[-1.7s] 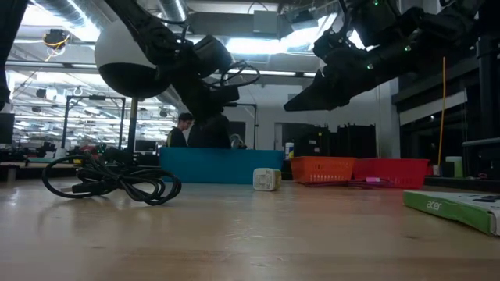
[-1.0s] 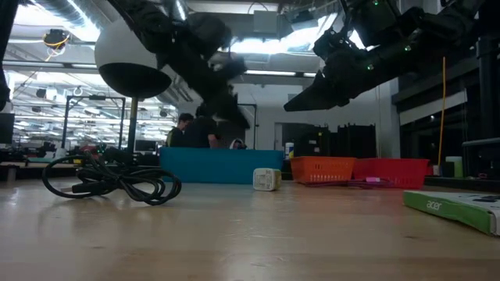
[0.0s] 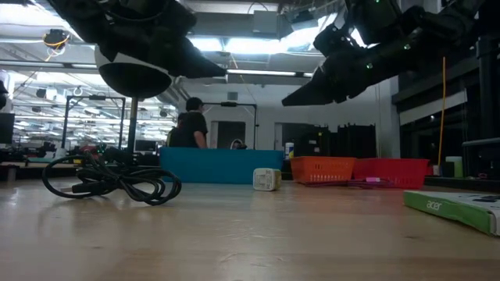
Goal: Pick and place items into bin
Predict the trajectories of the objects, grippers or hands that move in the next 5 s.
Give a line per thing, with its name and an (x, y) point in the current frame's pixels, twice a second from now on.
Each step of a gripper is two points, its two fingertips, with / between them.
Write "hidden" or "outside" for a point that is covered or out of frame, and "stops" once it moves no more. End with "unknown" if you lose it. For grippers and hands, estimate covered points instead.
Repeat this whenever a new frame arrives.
robot's left gripper: (224, 72)/(224, 72) (225, 76)/(225, 76) (220, 82)/(220, 82) (216, 75)/(216, 75) (215, 73)/(214, 73) (200, 76)/(200, 75) (198, 73)/(198, 73) (184, 82)/(184, 82) (161, 75)/(161, 75) (156, 101)/(153, 98) (138, 116)/(122, 109)
robot's right gripper: (282, 106)/(282, 106) (273, 99)/(273, 99) (271, 110)/(271, 110) (274, 116)/(274, 116) (307, 101)/(307, 101) (352, 106)/(352, 106) (397, 111)/(397, 111) (394, 111)/(394, 111) (352, 101)/(352, 101) (327, 120)/(327, 120) (325, 122)/(325, 122)

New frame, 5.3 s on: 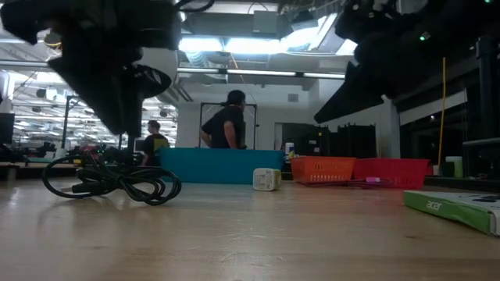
black coiled cable: (112, 181) (108, 165) (105, 150) (117, 132) (152, 111) (187, 89) (208, 82) (211, 95) (225, 108) (233, 129) (235, 135)
robot's left gripper: (135, 137)/(120, 133) (112, 192)/(92, 196) (96, 196)/(92, 196) (112, 134)/(109, 133) (171, 111)/(168, 110) (209, 87)/(208, 86) (221, 93)/(220, 92) (219, 99)/(220, 99) (232, 119)/(233, 119) (234, 139)/(234, 139) (232, 145)/(233, 146)
robot's right gripper: (316, 124)/(317, 124) (314, 126)/(315, 126) (314, 126)/(315, 126) (315, 127)/(315, 126) (313, 125)/(314, 124) (304, 113)/(305, 113) (290, 116)/(291, 116) (290, 123)/(292, 123) (291, 115)/(293, 114) (297, 124)/(299, 123) (301, 133)/(303, 132)

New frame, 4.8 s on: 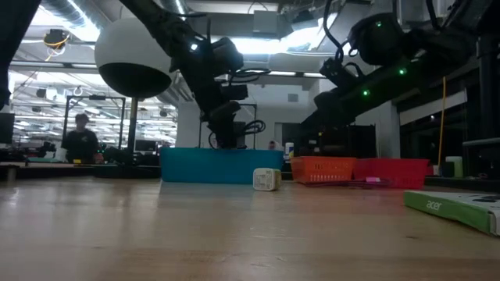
robot's left gripper: (233, 146)/(234, 146) (231, 145)/(234, 146) (250, 132)/(251, 133) (283, 96)/(283, 96) (295, 76)/(295, 76) (293, 79)/(293, 79) (298, 92)/(298, 92) (329, 98)/(328, 98) (336, 84)/(335, 84) (339, 95)/(339, 95) (338, 97)/(338, 97)
robot's right gripper: (299, 129)/(301, 128) (301, 133)/(303, 132) (305, 121)/(307, 120) (321, 116)/(323, 116) (346, 116)/(347, 117) (368, 116)/(368, 116) (395, 128)/(395, 128) outside outside outside outside

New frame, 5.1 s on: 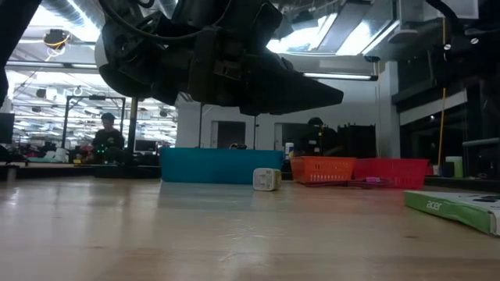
green and white Acer box: (477, 210) (474, 203) (468, 200) (456, 199) (434, 199) (417, 199) (402, 198) (397, 198) (399, 196) (408, 190) (407, 182)
robot's left gripper: (338, 97)/(338, 97) (338, 98)/(338, 97) (336, 113)/(335, 113) (327, 132)/(322, 147) (322, 140)/(310, 165) (317, 147)/(298, 177) (315, 152)/(293, 183) (327, 171)/(301, 201) (337, 171)/(314, 202) (347, 162)/(329, 189) (341, 173)/(340, 175)
robot's right gripper: outside outside outside (491, 213)/(491, 213) (461, 221)/(461, 221) (449, 221)/(449, 221) (438, 219)/(438, 219) (436, 219)/(436, 219) (434, 218)/(434, 218) (430, 218)/(430, 218) (428, 217)/(428, 217)

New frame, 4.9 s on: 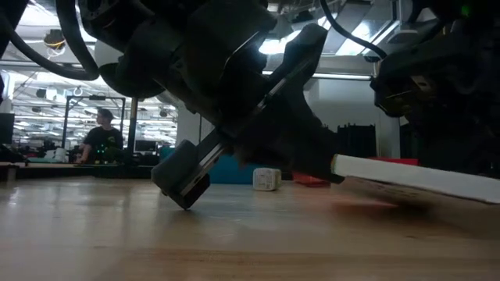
green and white Acer box: (414, 183) (377, 176) (360, 129) (344, 91) (336, 92) (334, 93) (337, 92) (341, 89) (340, 87) stops
robot's left gripper: (342, 171)/(338, 177) (336, 166)/(336, 167) (334, 105)/(334, 105) (317, 74)/(316, 74) (313, 79)/(313, 79) (313, 81)/(313, 81) (316, 79)/(316, 79) (321, 69)/(321, 70) (321, 56)/(321, 56) (319, 60)/(319, 61) (319, 59)/(319, 60)
robot's right gripper: (430, 217)/(430, 217) (414, 173)/(414, 173) (381, 87)/(381, 87) (382, 60)/(382, 60) (367, 36)/(365, 36) (363, 50)/(360, 47) (345, 82)/(342, 72) (353, 85)/(349, 75) (353, 84)/(350, 74) (348, 82)/(347, 74) (348, 78)/(348, 77)

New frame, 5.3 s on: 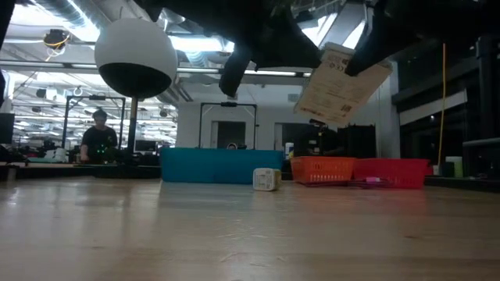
green and white Acer box: (342, 85) (354, 90) (347, 77) (335, 79) (326, 94) (328, 115) (325, 130) (322, 140) (321, 144) (321, 148) (320, 152)
robot's left gripper: (319, 55)/(318, 60) (284, 12)/(283, 15) (234, 40)/(234, 40) (210, 46)/(210, 46) (197, 50)/(197, 50) (198, 51)/(198, 51) (201, 55)/(200, 55) stops
robot's right gripper: (351, 79)/(351, 78) (363, 82)/(363, 81) (355, 72)/(355, 71) (343, 72)/(343, 72) (330, 94)/(330, 94) (327, 105)/(327, 105) (326, 123)/(326, 122) (323, 131)/(323, 130) (323, 133)/(323, 133) (320, 144)/(320, 144) (320, 145)/(319, 143)

